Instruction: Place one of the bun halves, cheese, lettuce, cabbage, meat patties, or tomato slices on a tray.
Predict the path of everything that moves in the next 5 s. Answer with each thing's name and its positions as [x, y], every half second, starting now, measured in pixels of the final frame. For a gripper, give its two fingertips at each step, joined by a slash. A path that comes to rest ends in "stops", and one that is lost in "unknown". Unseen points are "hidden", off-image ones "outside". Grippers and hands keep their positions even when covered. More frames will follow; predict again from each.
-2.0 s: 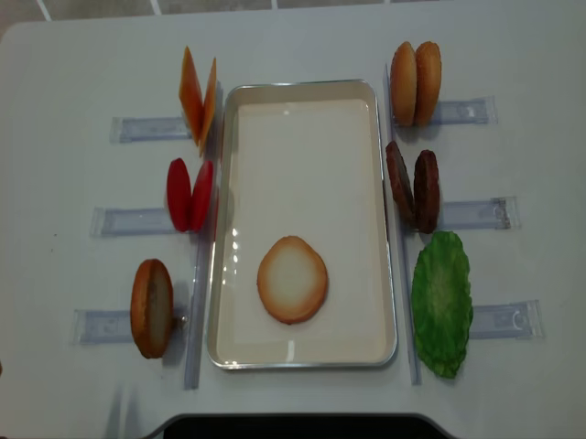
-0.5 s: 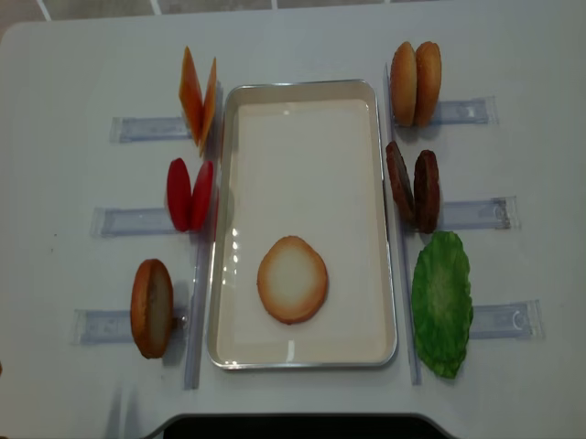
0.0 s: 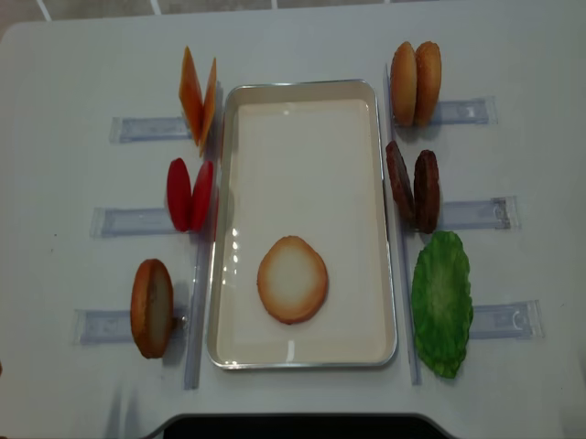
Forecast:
black robot gripper: outside outside outside outside [512, 276]/[557, 294] [503, 294]/[544, 309] [479, 294]/[516, 314] [449, 284]/[474, 300] [424, 264]/[440, 287] [413, 264]/[431, 288] [412, 275]/[433, 299]

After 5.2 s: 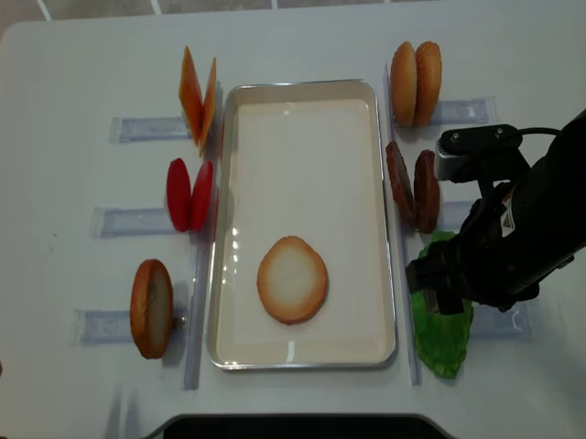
green lettuce leaf: [443, 300] [441, 300] [440, 298] [438, 296] [424, 289] [396, 278] [367, 266] [331, 262] [292, 262] [262, 266] [258, 275]
black robot gripper: [412, 279]/[433, 303] [412, 278]/[440, 296] [412, 274]/[440, 291] [412, 269]/[441, 285] [400, 265]/[427, 279] [375, 261]/[398, 272] [350, 257]/[368, 265] [315, 255]/[331, 262] [276, 255]/[289, 260] [245, 261]/[257, 265] [240, 273]/[252, 275]

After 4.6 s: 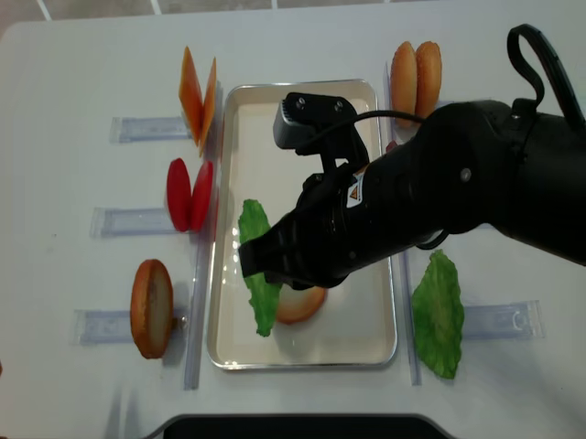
green lettuce leaf: [260, 267] [257, 276] [259, 272] [267, 277] [273, 275] [277, 271] [281, 270] [284, 270] [289, 272] [293, 274] [298, 276]
black robot gripper: [243, 262]/[255, 266] [239, 275]/[252, 277] [242, 280]/[254, 279] [253, 293]/[263, 289] [263, 301]/[271, 296] [270, 305]/[277, 299] [276, 308]/[283, 301] [281, 311]/[288, 303] [285, 307]/[289, 291] [289, 302]/[289, 278] [293, 298]/[289, 265]

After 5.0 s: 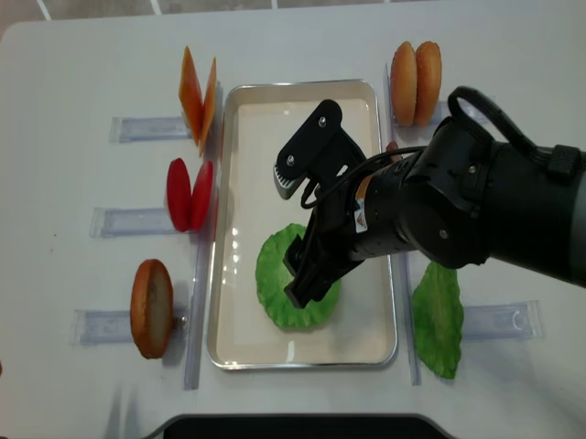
black robot gripper: [293, 298]/[289, 265] [403, 201]/[413, 191] [514, 104]/[536, 117] outside outside outside outside outside outside outside outside

